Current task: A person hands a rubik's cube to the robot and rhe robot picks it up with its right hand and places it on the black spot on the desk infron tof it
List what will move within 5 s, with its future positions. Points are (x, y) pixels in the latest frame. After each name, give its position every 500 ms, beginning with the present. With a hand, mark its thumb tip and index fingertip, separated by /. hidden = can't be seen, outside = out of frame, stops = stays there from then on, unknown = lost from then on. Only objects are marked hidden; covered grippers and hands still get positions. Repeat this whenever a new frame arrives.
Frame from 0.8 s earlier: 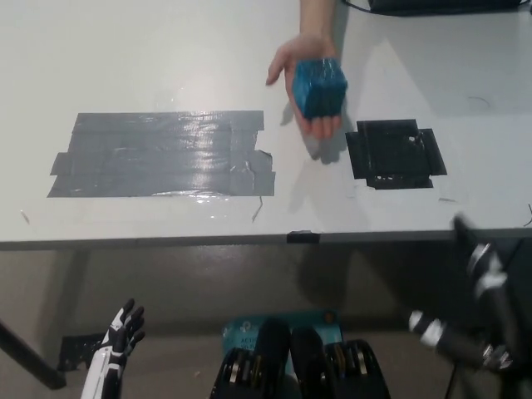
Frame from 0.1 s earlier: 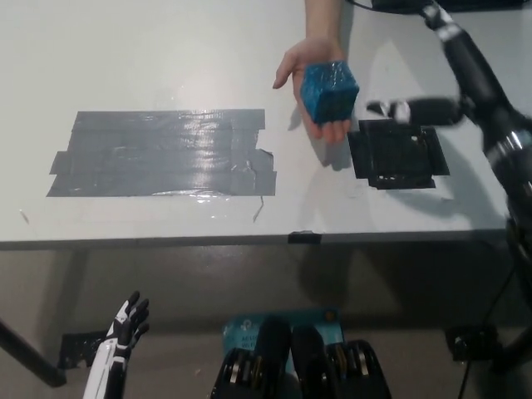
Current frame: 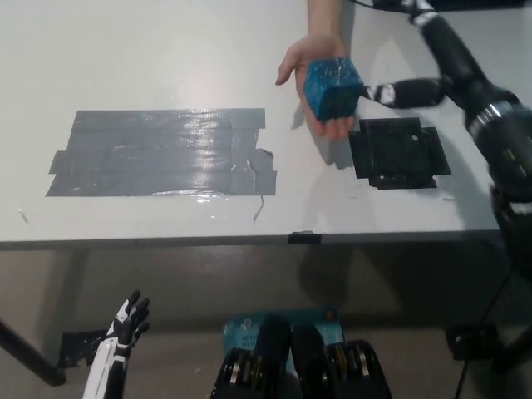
blue cube: (333, 89) (348, 77) (349, 67) (350, 65) (354, 79) (360, 91) (393, 62) (451, 22) (415, 95) (384, 131) (382, 136)
human hand: (278, 83)/(321, 136) (291, 71)/(333, 122) (292, 58)/(333, 113) (293, 51)/(332, 109) (302, 66)/(336, 125) (313, 83)/(343, 137) (325, 65)/(348, 102) (335, 23)/(347, 35) outside outside outside
left robot hand: (127, 321)/(137, 292) (128, 311)/(138, 281) (135, 304)/(137, 272) (142, 300)/(137, 267) (146, 295)/(139, 262) (150, 290)/(140, 258) (152, 288)/(141, 255) (156, 292)/(141, 255) (161, 293)/(143, 253) stops
right robot hand: (359, 91)/(396, 0) (341, 65)/(356, 0) (335, 63)/(324, 6) (352, 77)/(333, 20) (364, 99)/(348, 45) (363, 109)/(355, 59) (390, 74)/(396, 38) (450, 24)/(464, 3) (410, 94)/(424, 54) (388, 118)/(402, 71) (397, 66)/(434, 25)

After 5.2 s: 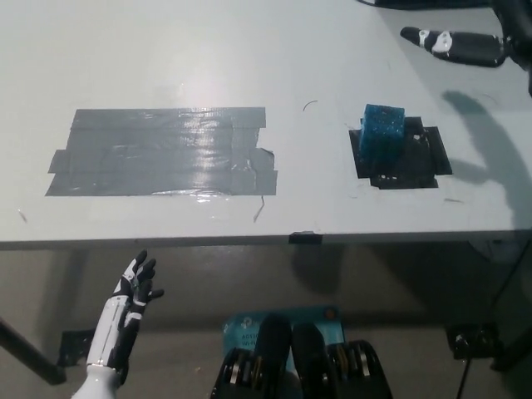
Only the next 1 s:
left robot hand: (163, 292)/(145, 251) (153, 300)/(145, 265) (165, 330)/(159, 305)
right robot hand: (402, 32)/(453, 0) (391, 245)/(455, 162) (368, 355)/(418, 285)

